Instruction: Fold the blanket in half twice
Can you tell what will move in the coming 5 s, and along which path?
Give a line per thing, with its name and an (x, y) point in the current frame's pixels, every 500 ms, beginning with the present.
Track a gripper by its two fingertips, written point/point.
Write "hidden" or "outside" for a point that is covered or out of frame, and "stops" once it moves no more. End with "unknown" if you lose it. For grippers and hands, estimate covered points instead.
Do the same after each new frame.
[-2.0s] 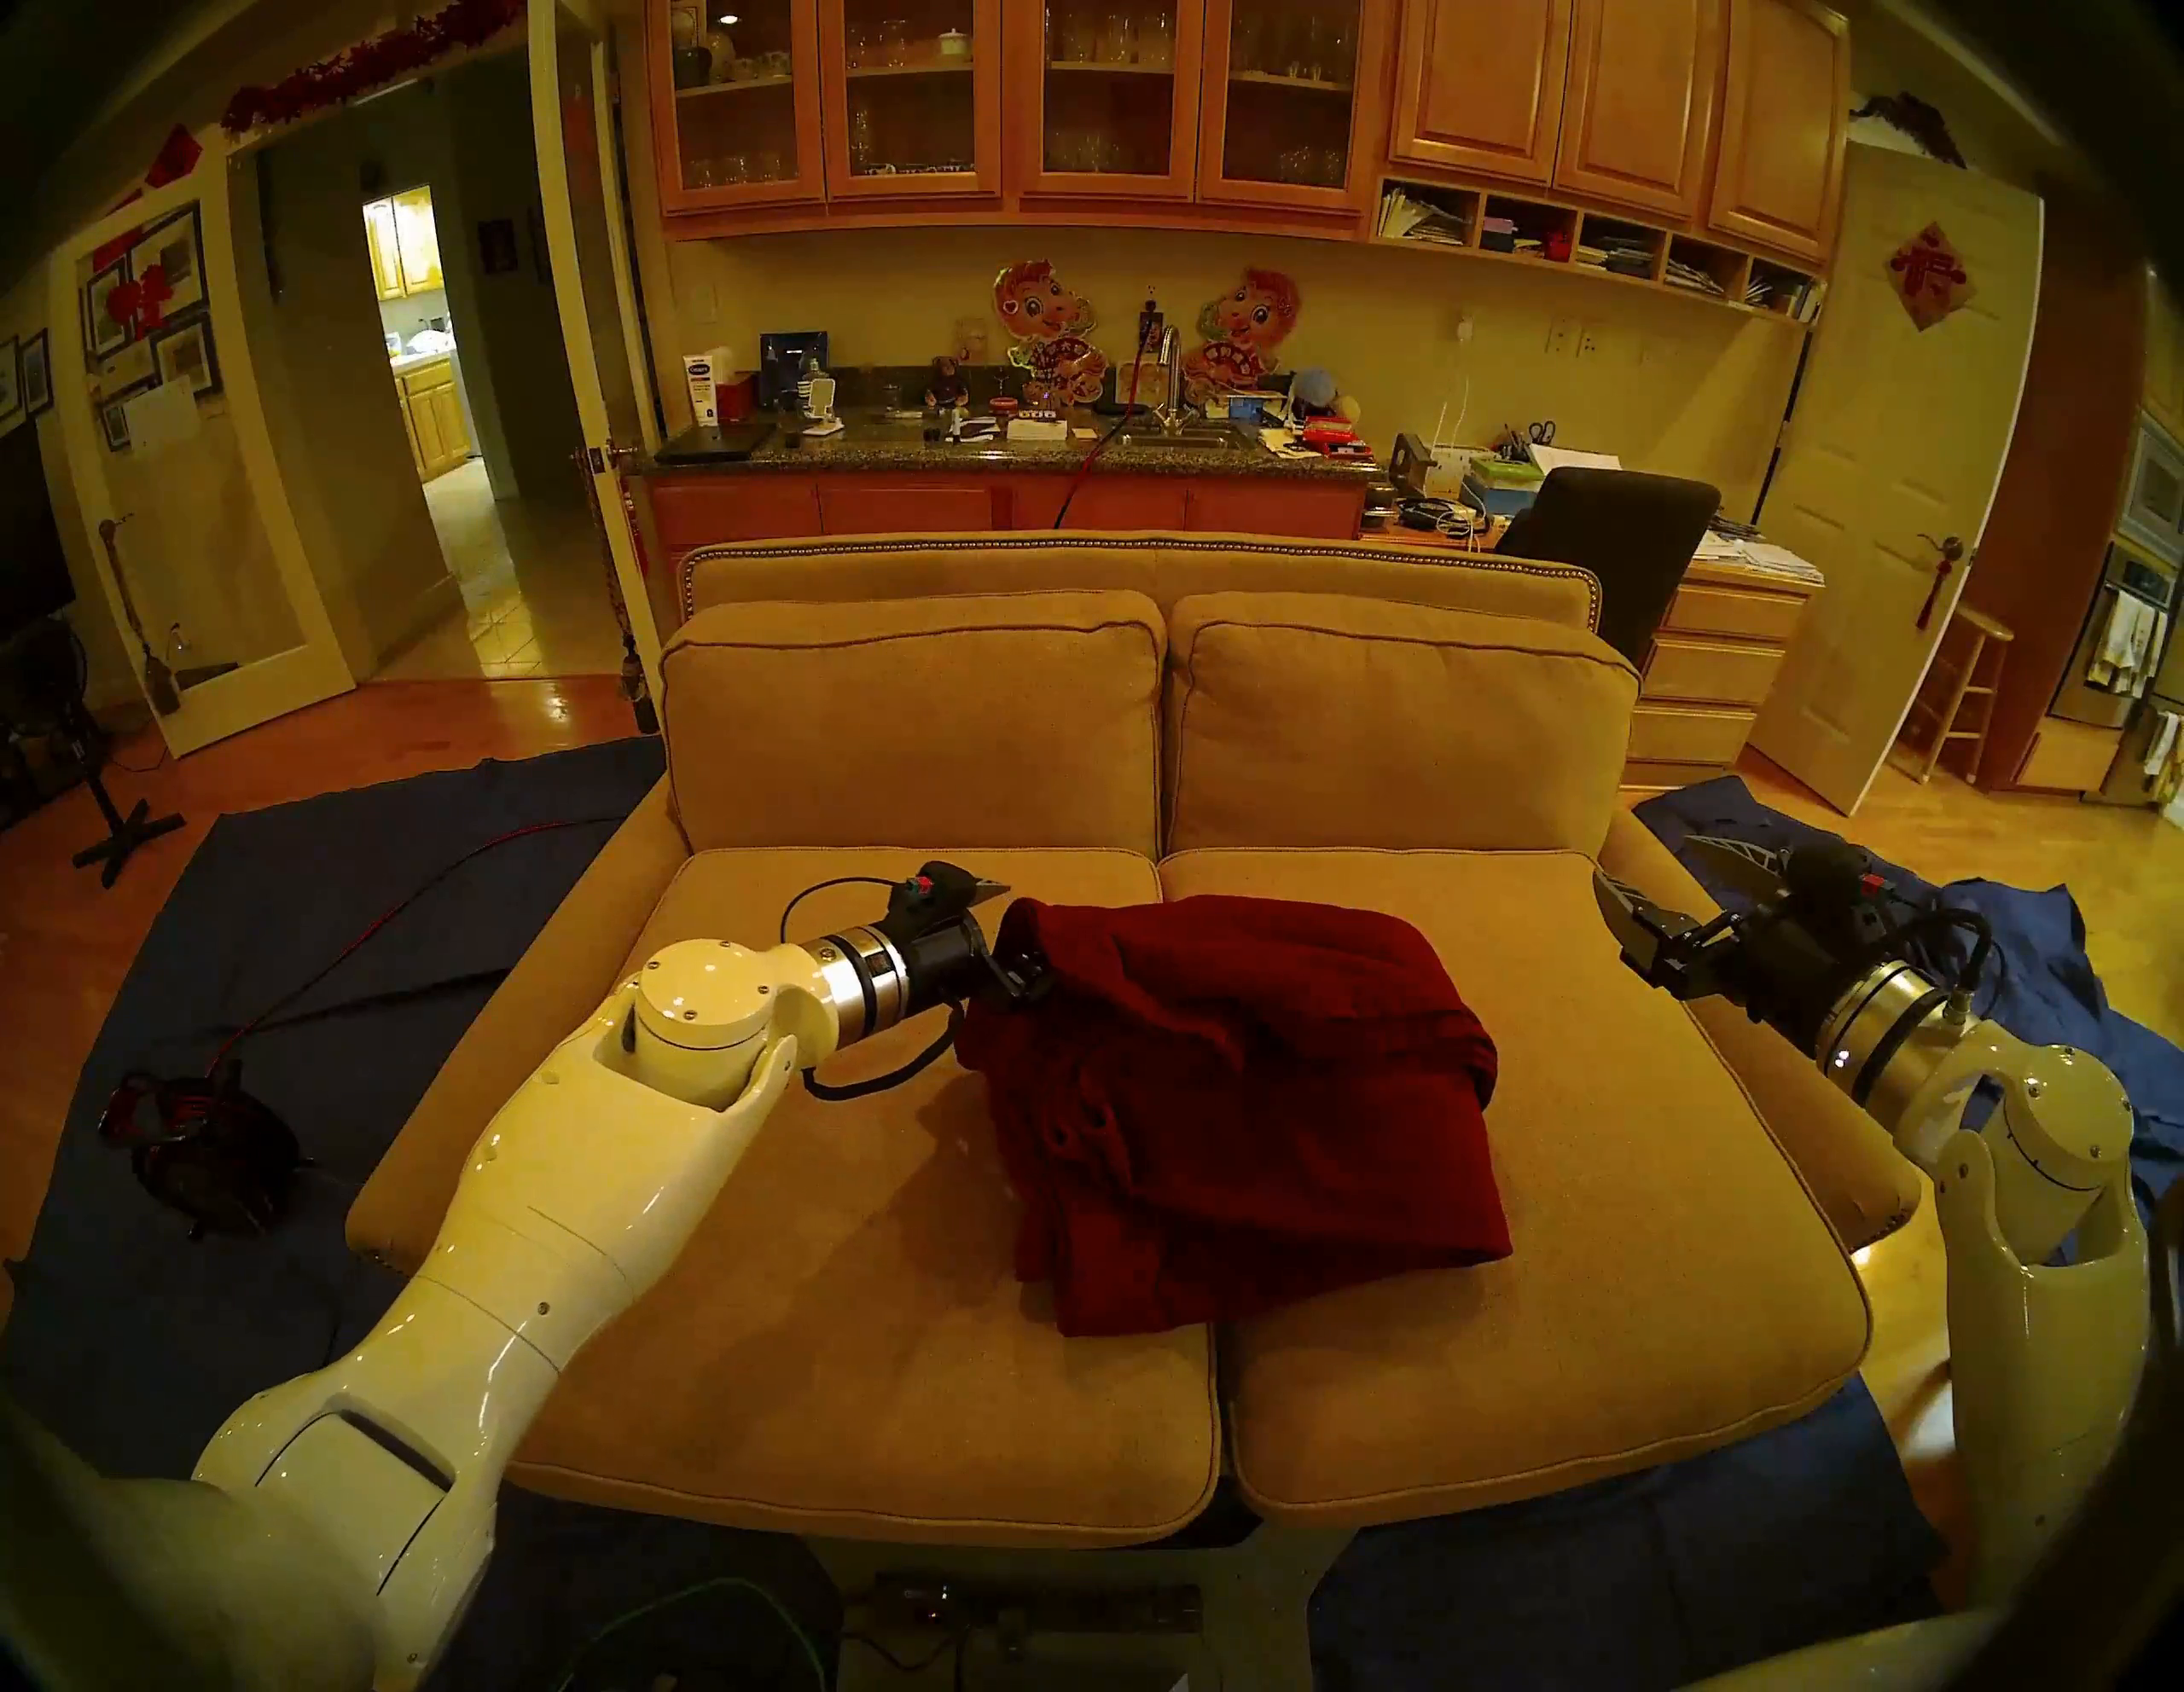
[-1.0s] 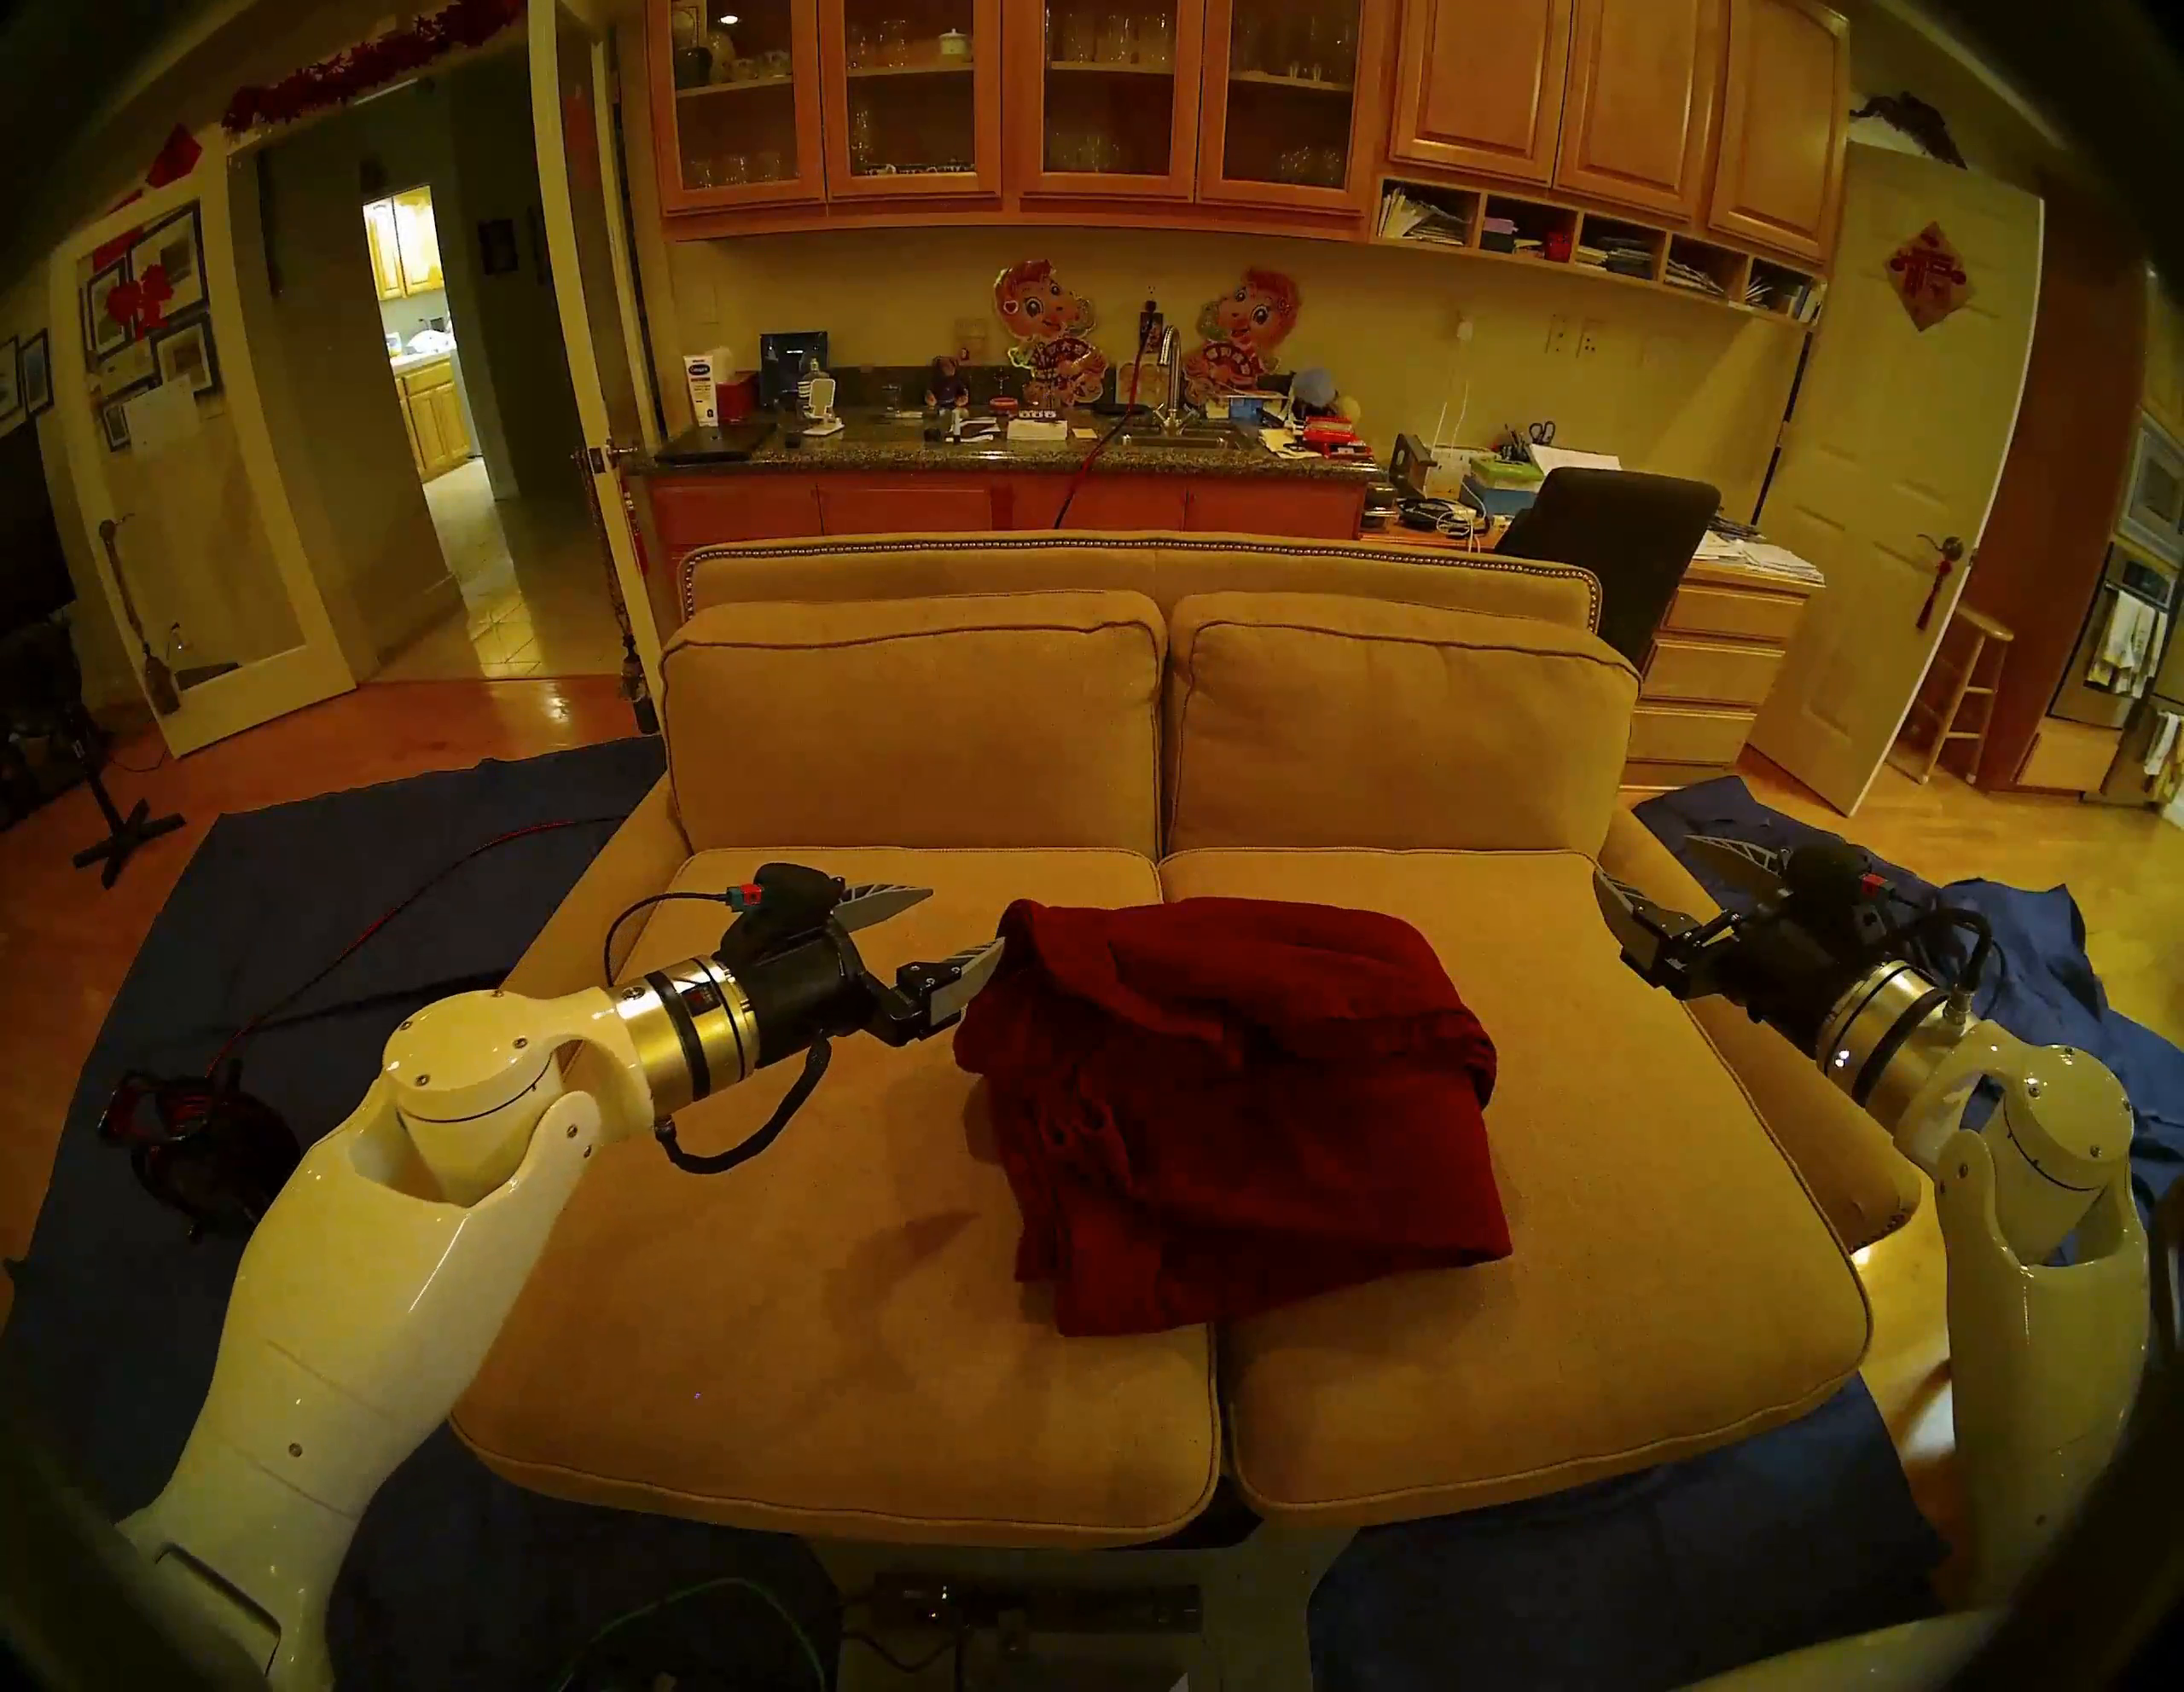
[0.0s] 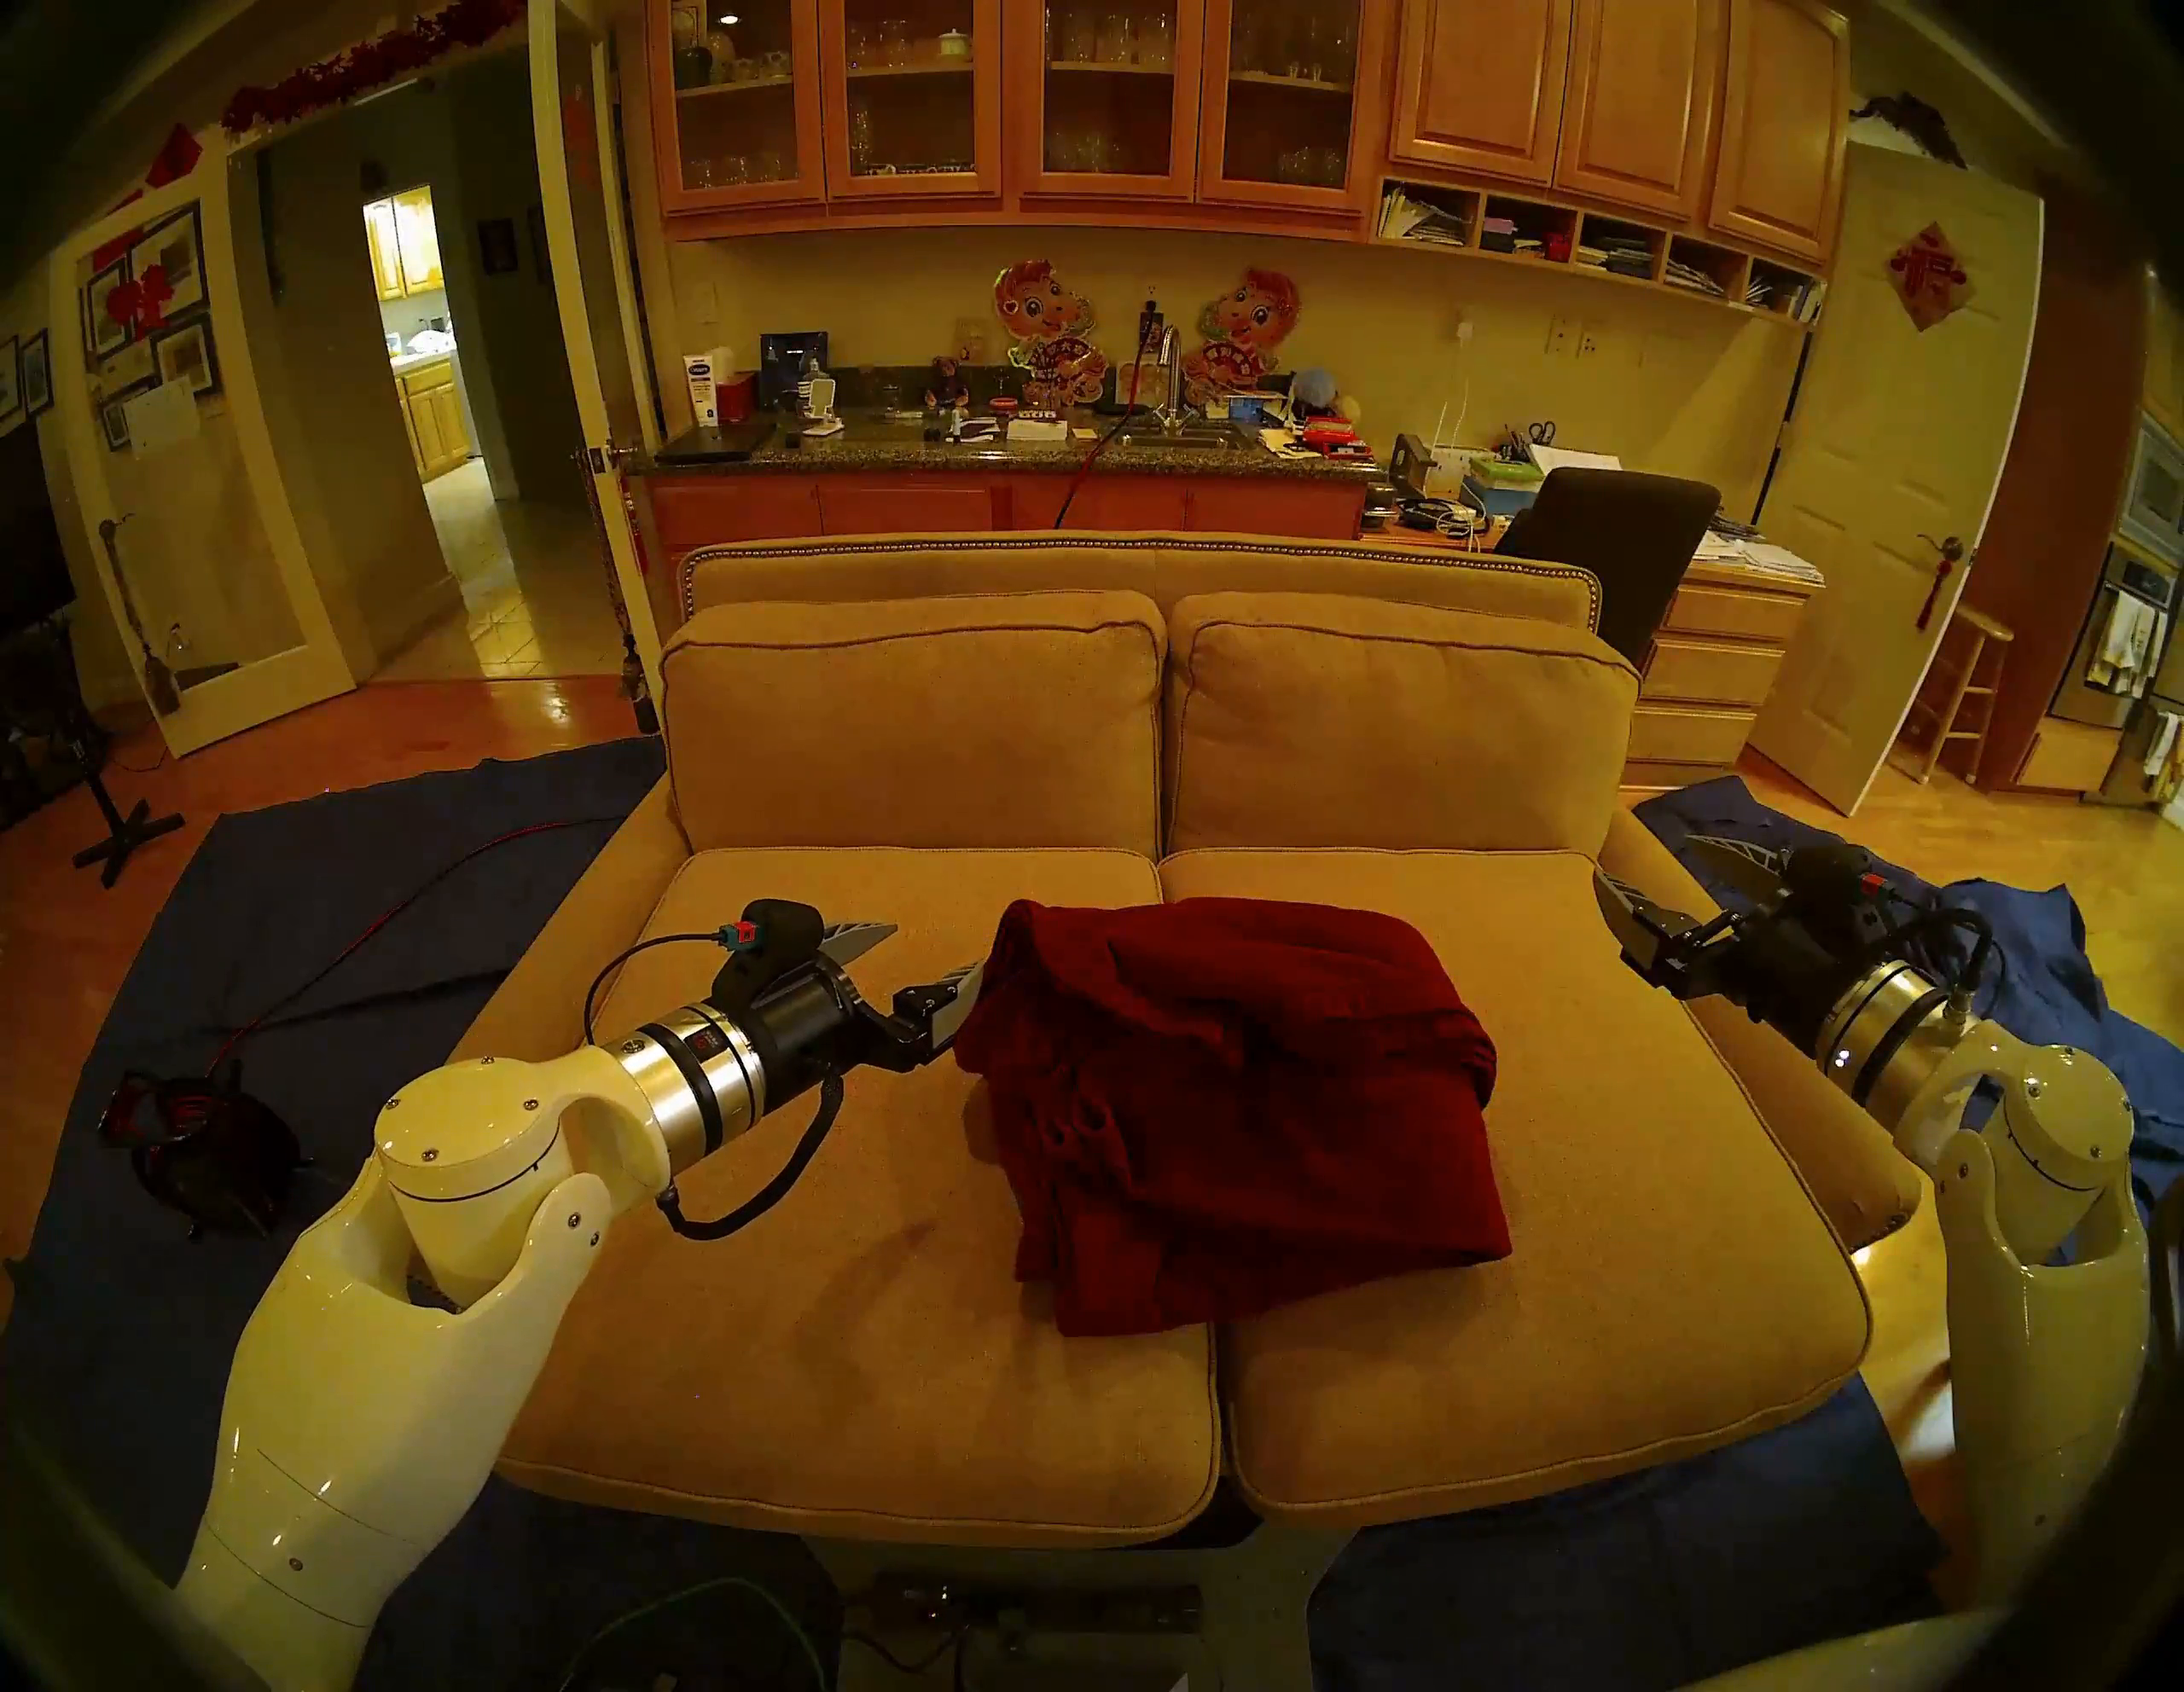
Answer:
robot's right gripper: (1730, 871)/(1643, 904) (1730, 871)/(1643, 904) (1625, 875)/(1544, 924) (1439, 921)/(1364, 1000) (1348, 1045)/(1275, 1122) (1298, 1104)/(1251, 1147) (1280, 1100)/(1252, 1123) (1317, 1061)/(1289, 1081) (1282, 1078)/(1263, 1092) (1232, 1056)/(1212, 1070) (1151, 1039)/(1132, 1054)

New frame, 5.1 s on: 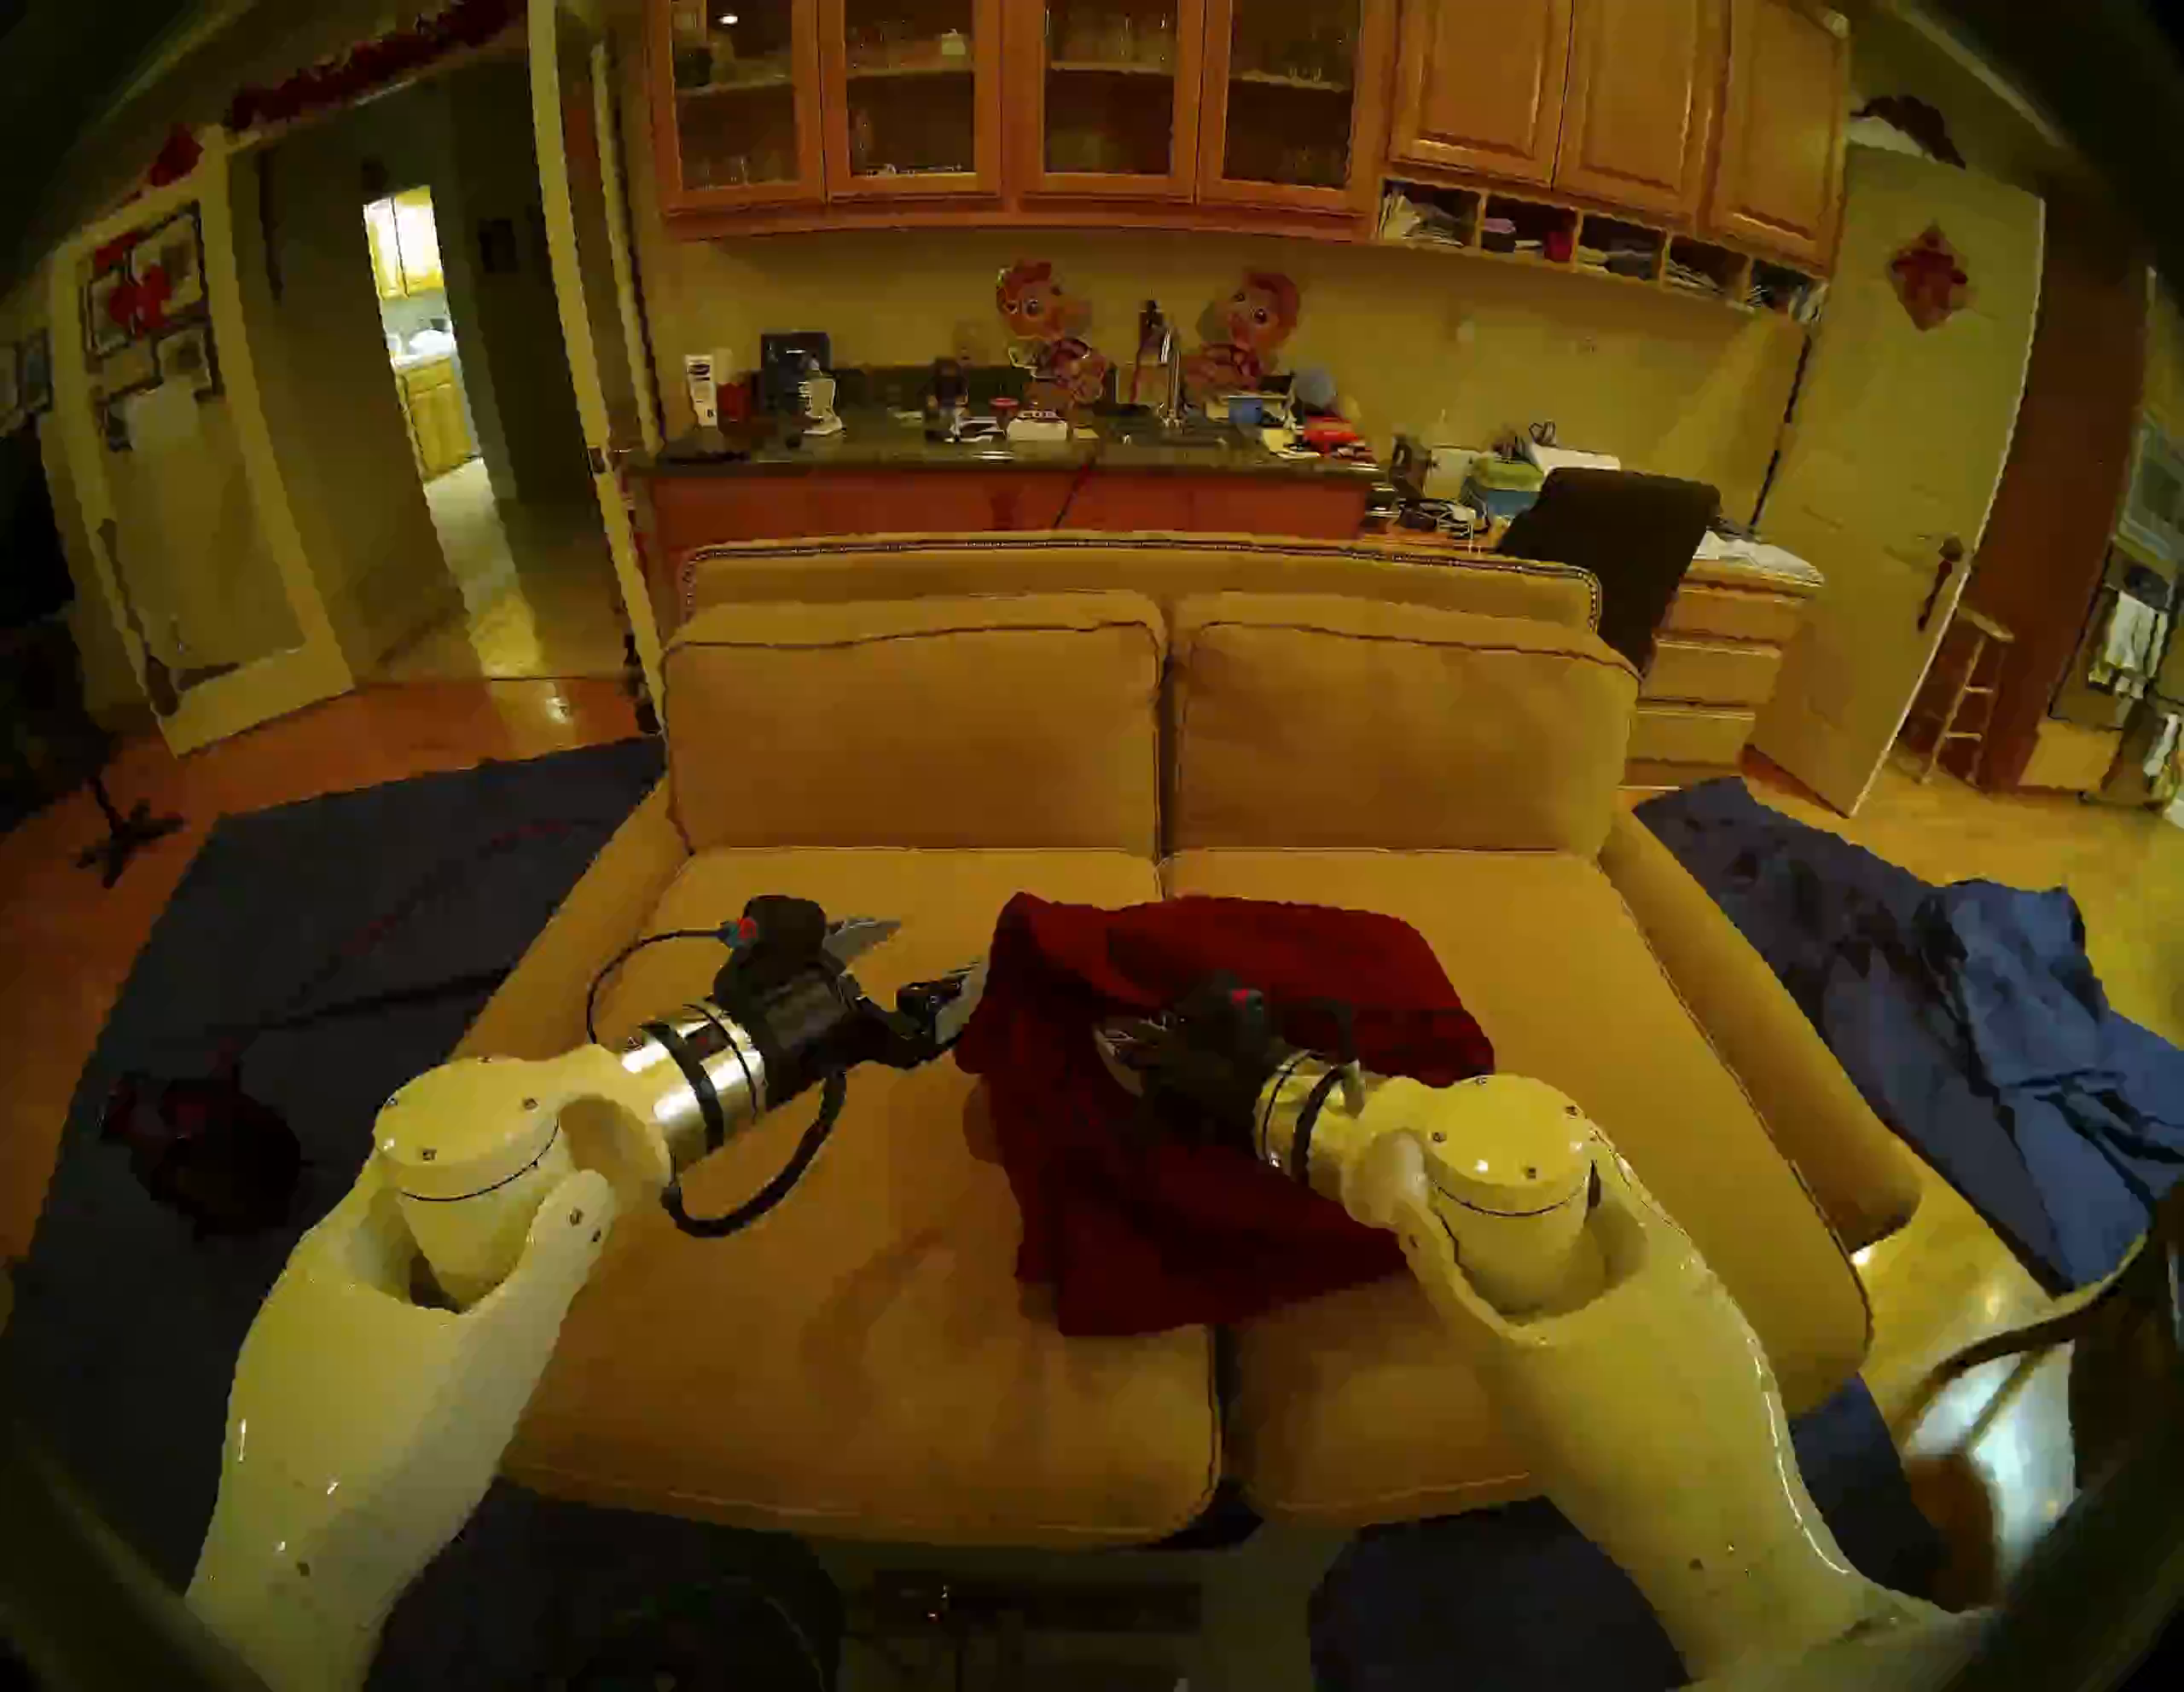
robot's right gripper: (1144, 1034)/(1124, 1049) (1227, 1040)/(1207, 1055) (1265, 1085)/(1246, 1100) (1280, 1047)/(1264, 1057) (1214, 1037)/(1198, 1048) (1145, 1031)/(1129, 1043) (1095, 1031)/(1078, 1043) (1149, 993)/(1128, 1012) (1193, 1037)/(1157, 1088) (1185, 1014)/(1122, 1101) (1191, 993)/(1127, 1076)

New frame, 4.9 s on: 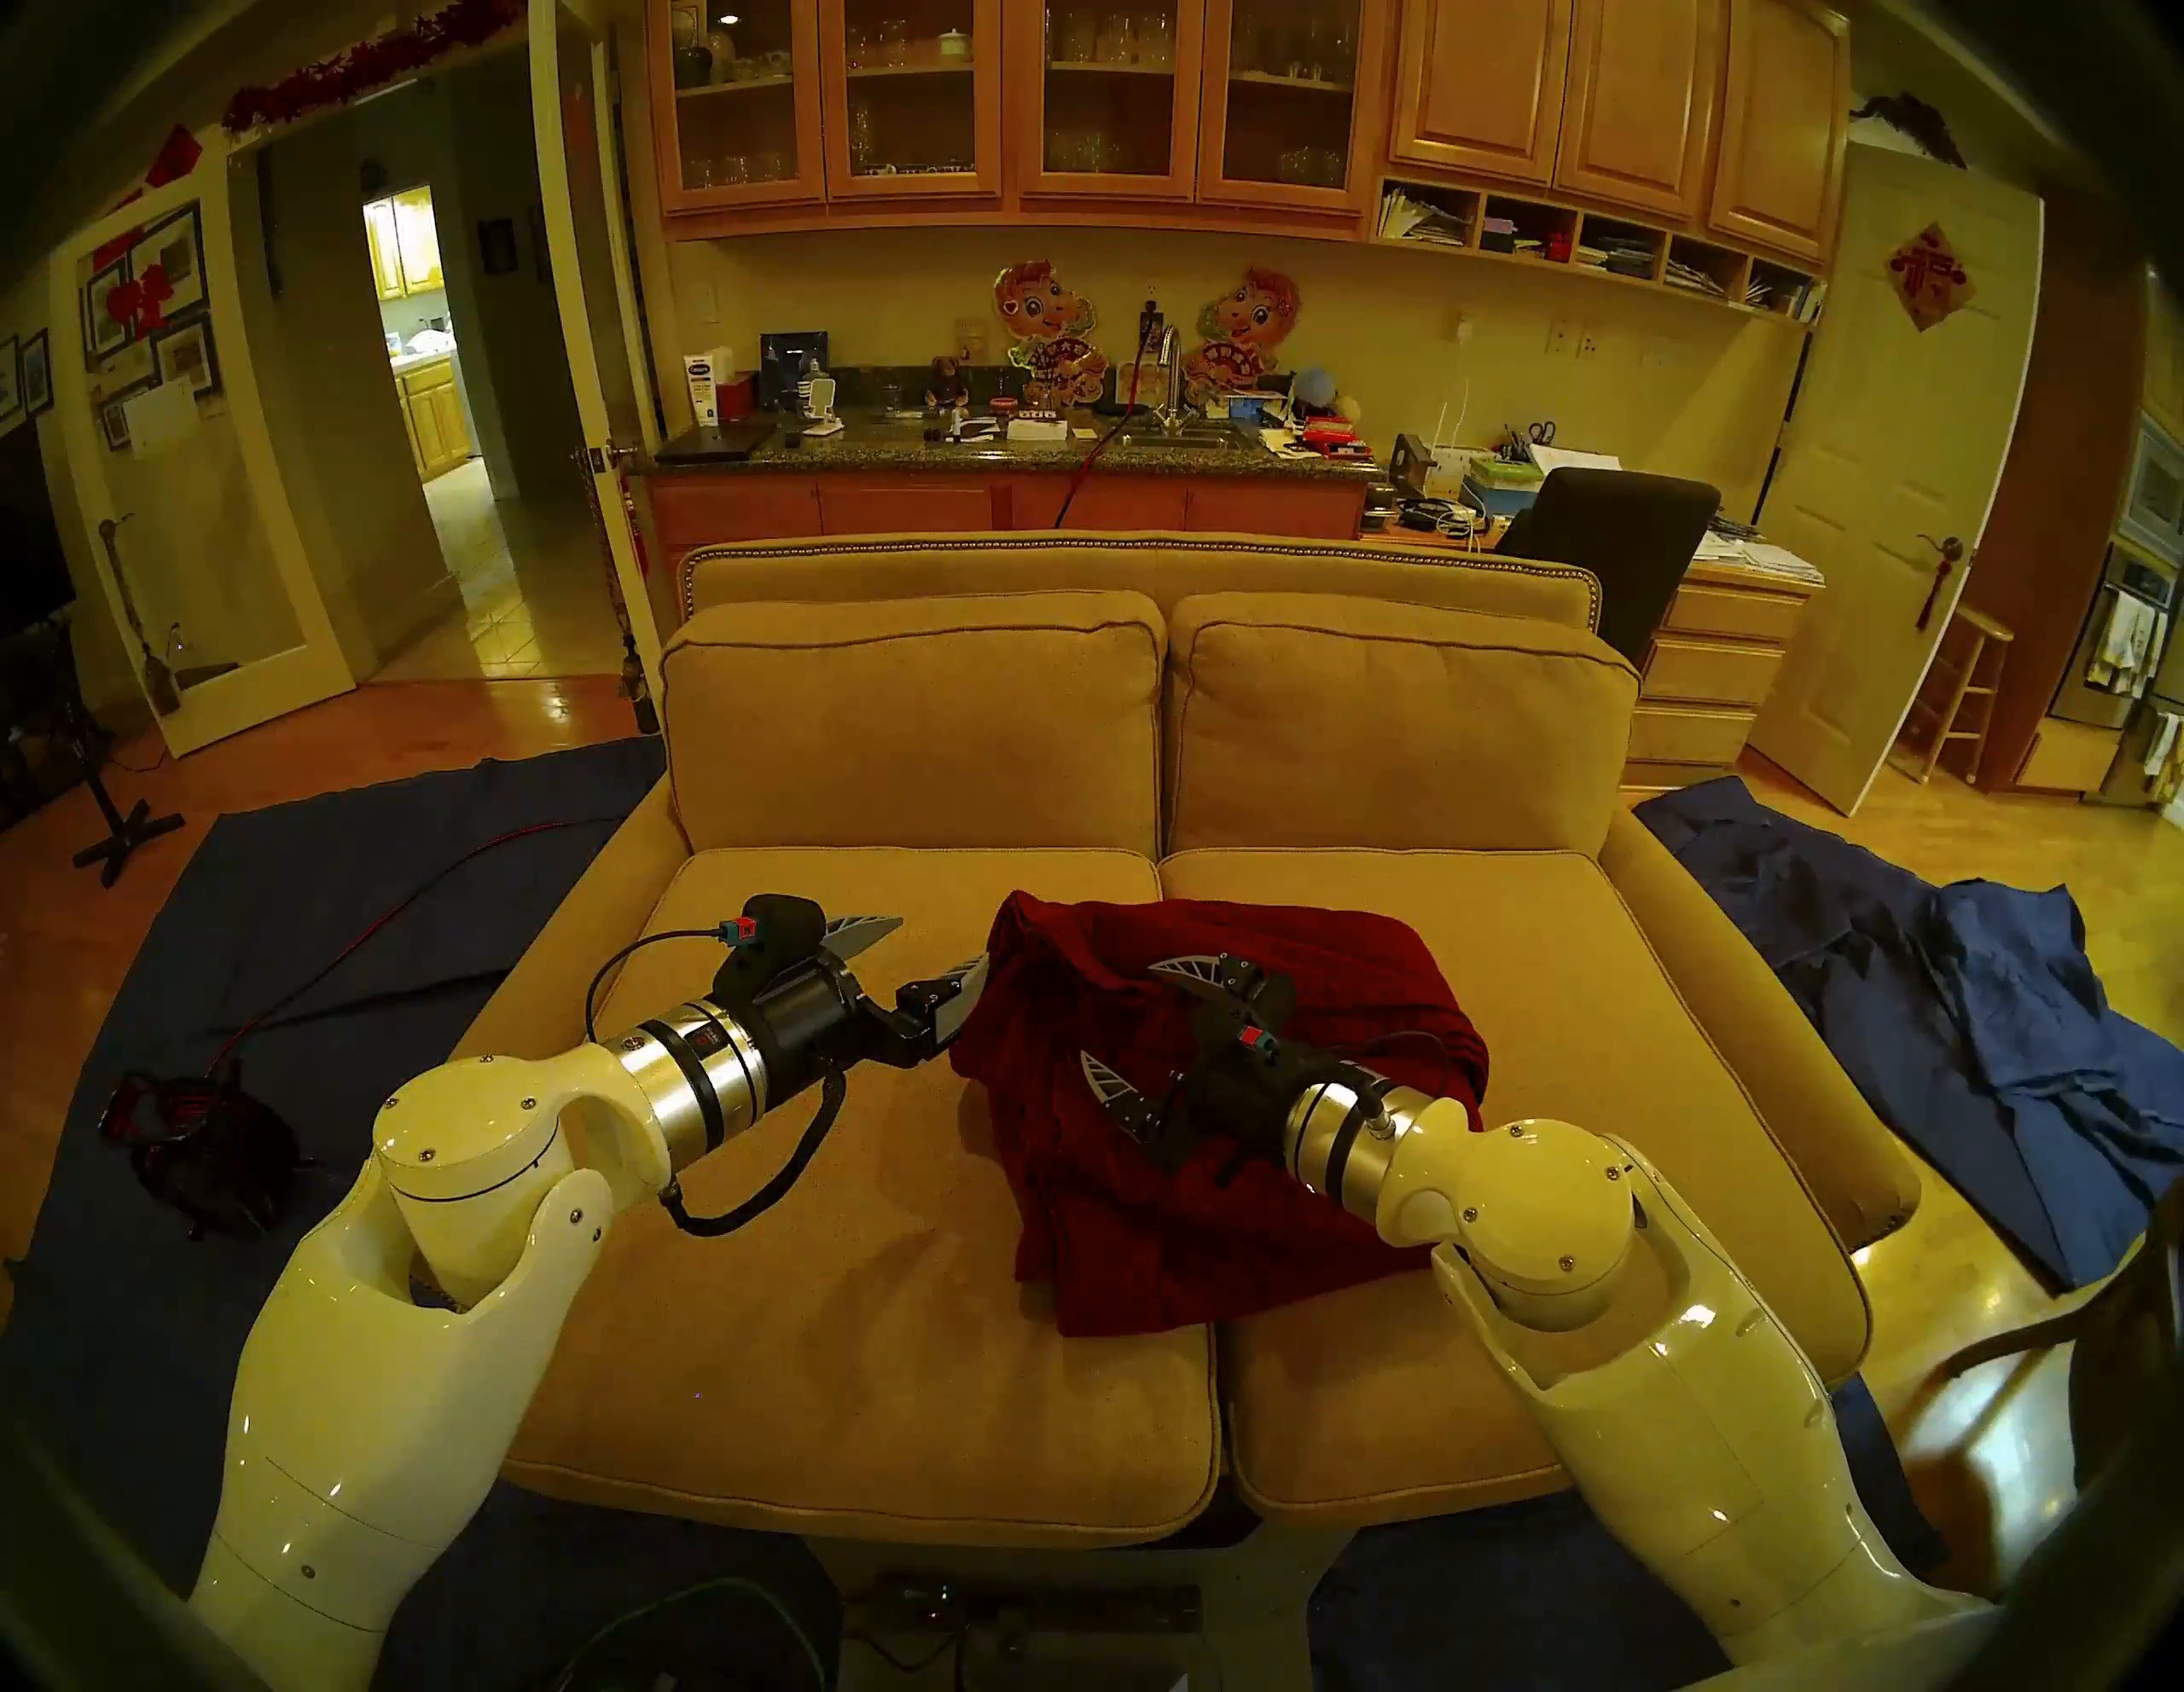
robot's right gripper: (1190, 993)/(1126, 1076) (1182, 986)/(1123, 1070) (1190, 991)/(1145, 1056) (1191, 987)/(1152, 1040) (1185, 1012)/(1184, 1014) (1214, 987)/(1177, 1038) (1180, 1005)/(1160, 1034) (1224, 922)/(1222, 924) (1240, 964)/(1239, 966) (1224, 932)/(1223, 934) (1206, 1042)/(1205, 1043)

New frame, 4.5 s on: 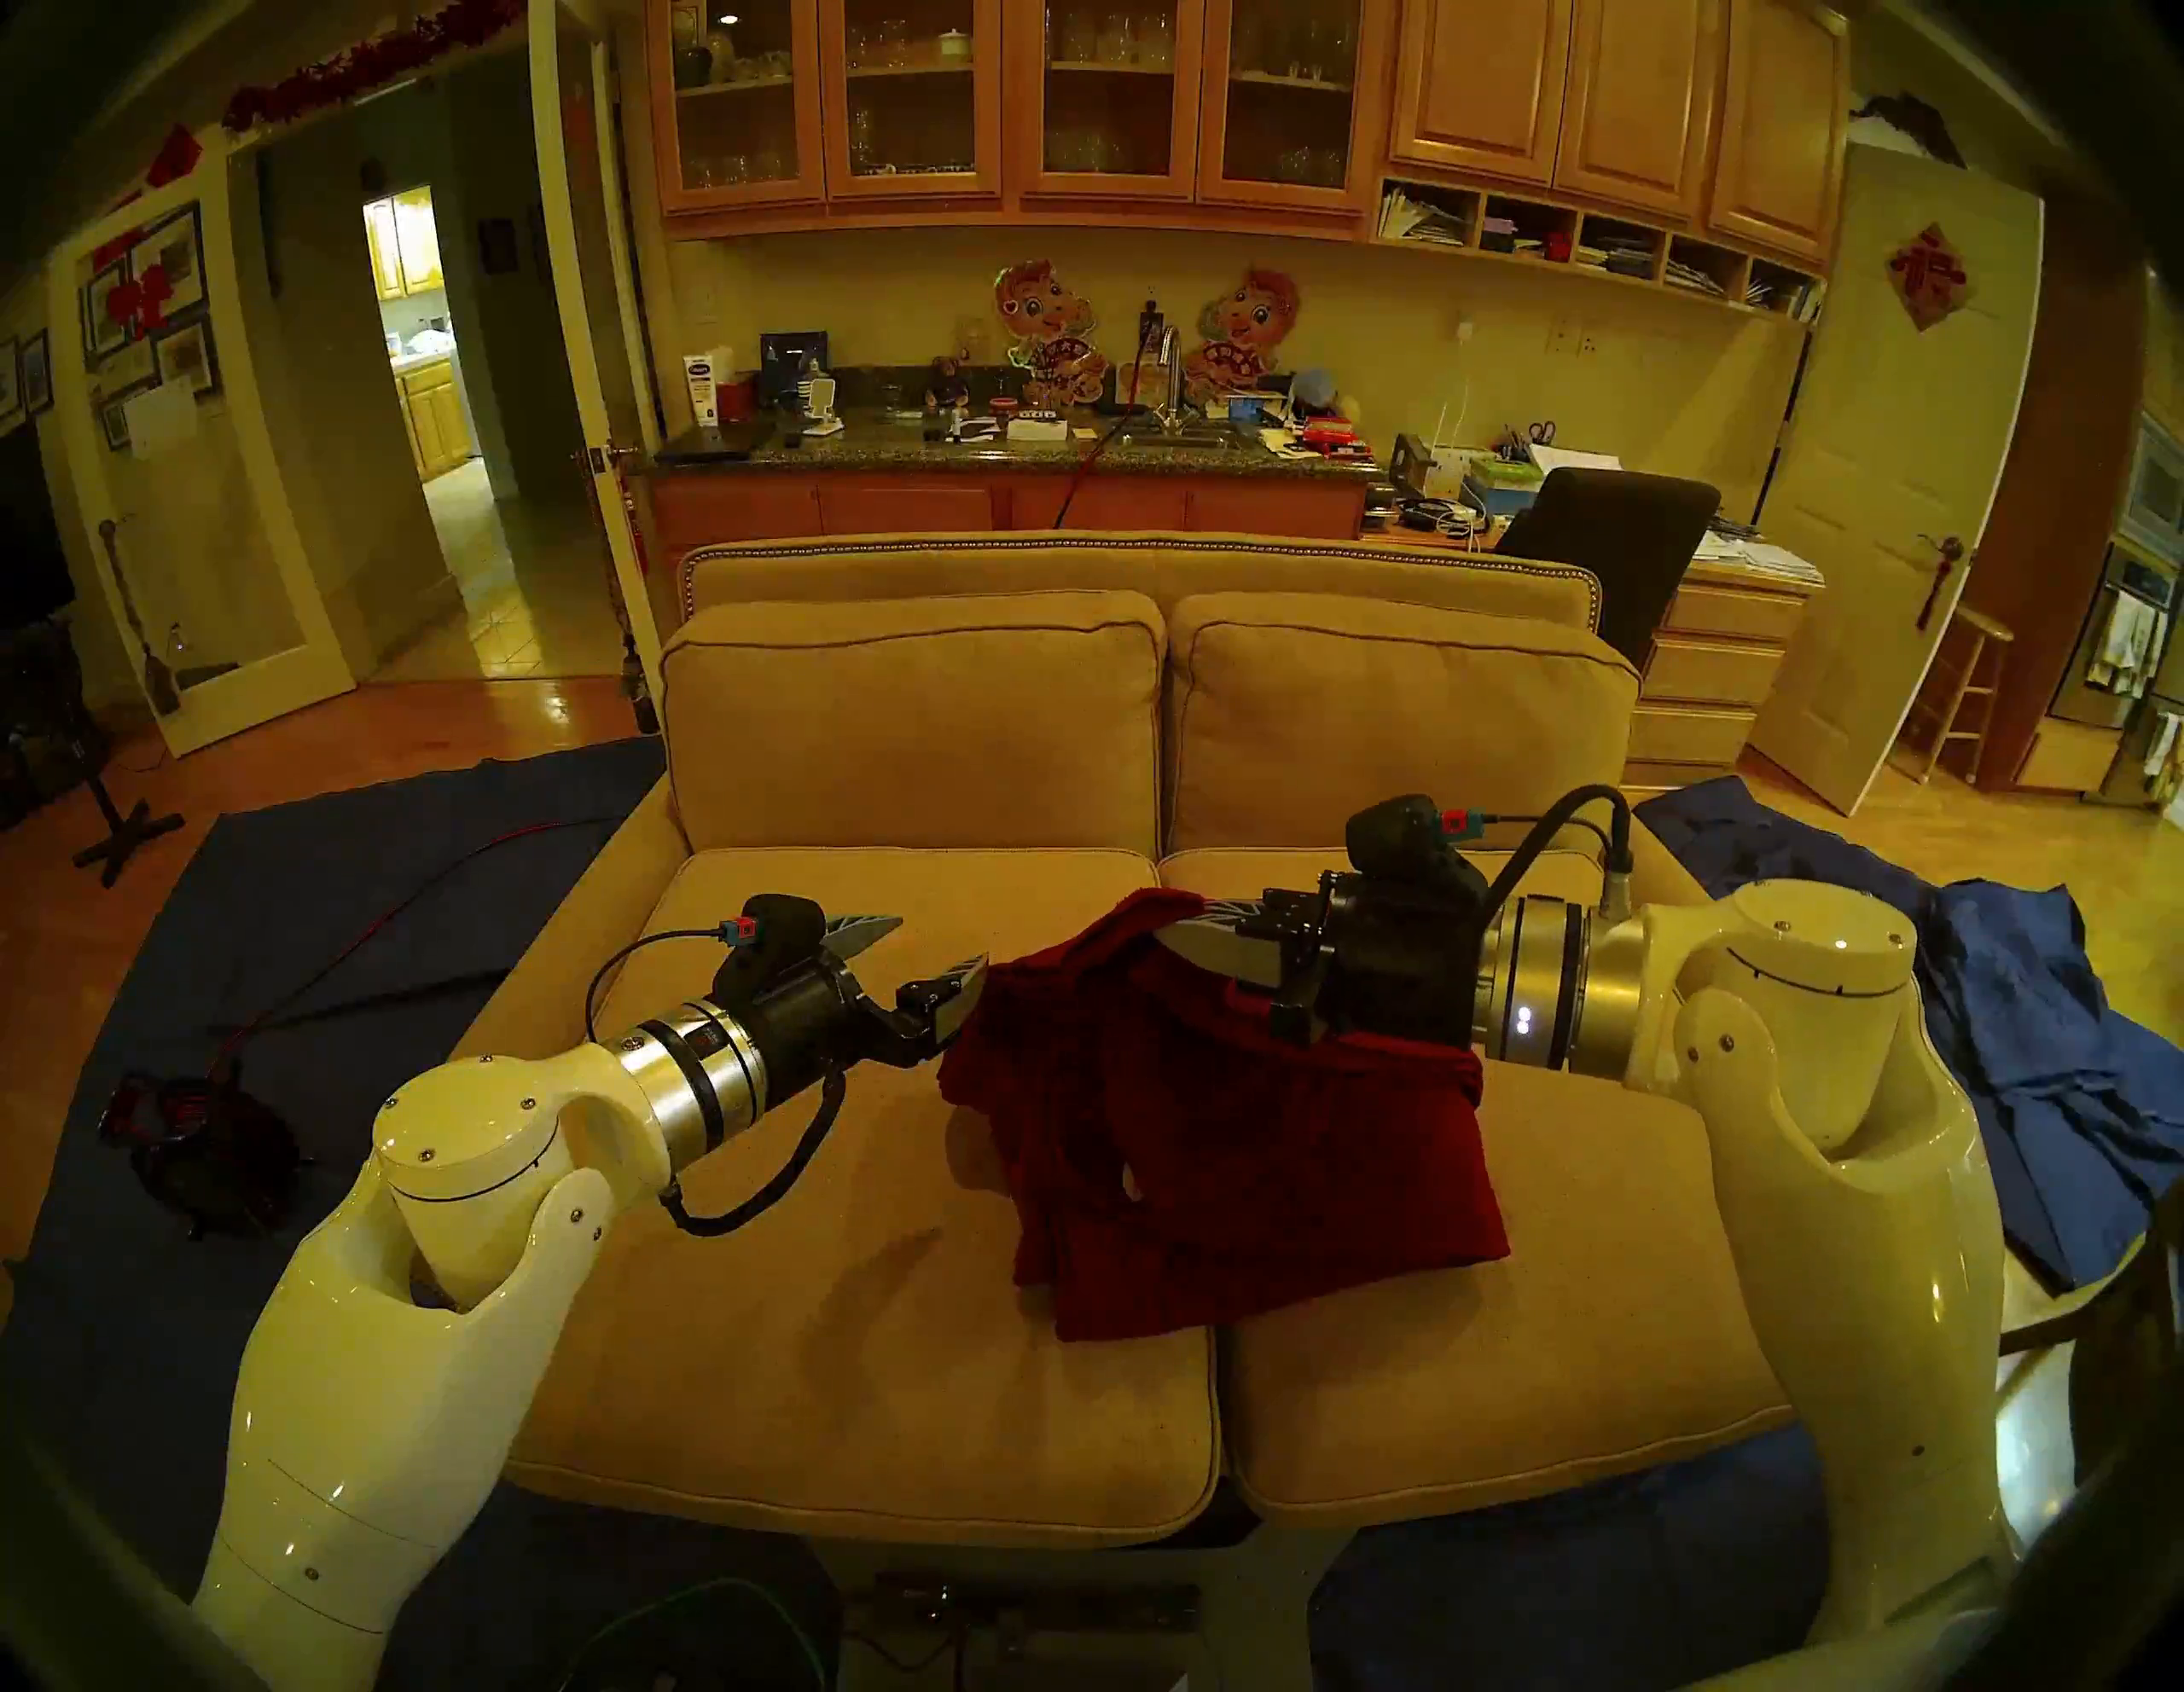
robot's right gripper: (1224, 932)/(1223, 934) (1206, 1042)/(1205, 1043) (1134, 1202)/(1133, 1204) (1132, 1251)/(1130, 1253) (1145, 1240)/(1127, 1259) (1165, 1195)/(1123, 1254) (1218, 1035)/(1172, 1080) (1186, 1084)/(1184, 1086) (1194, 1114)/(1193, 1115) (1244, 937)/(1242, 939) (1360, 854)/(1358, 855)

